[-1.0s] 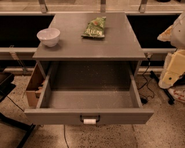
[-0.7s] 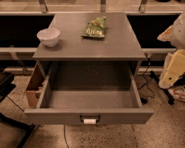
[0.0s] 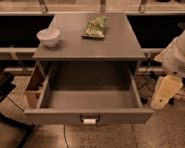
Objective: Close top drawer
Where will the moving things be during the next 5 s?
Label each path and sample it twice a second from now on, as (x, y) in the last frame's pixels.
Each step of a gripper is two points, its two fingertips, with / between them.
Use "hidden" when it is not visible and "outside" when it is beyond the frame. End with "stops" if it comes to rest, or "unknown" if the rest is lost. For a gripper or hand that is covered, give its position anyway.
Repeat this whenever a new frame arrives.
grey drawer with white-taped handle: (90, 94) (90, 94) (90, 94) (90, 94) (90, 94) (90, 92) (90, 89) (90, 86) (90, 85) (90, 83) (90, 81)
robot gripper with yellow fingers: (155, 59)/(156, 107) (146, 90)/(145, 119) (136, 121)/(134, 131) (128, 134)/(127, 138) (123, 132)/(123, 135) (123, 121)/(122, 124) (122, 116)/(121, 119) (122, 111)/(121, 114) (121, 108)/(120, 111) (119, 101)/(118, 104) (119, 98)/(117, 100)

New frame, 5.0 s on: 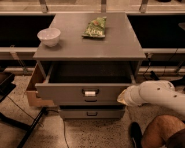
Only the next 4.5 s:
grey drawer with white-taped handle: (90, 81) (90, 79) (90, 77) (90, 76) (90, 75) stops
robot gripper with yellow fingers: (119, 98)/(117, 100) (119, 94)/(118, 97) (119, 90)/(118, 93) (118, 84)/(117, 87) (117, 80)/(116, 83) (118, 80)/(116, 83) (118, 79)/(116, 83) (118, 88)/(117, 91) (123, 95)/(122, 98) (133, 86)/(132, 90)

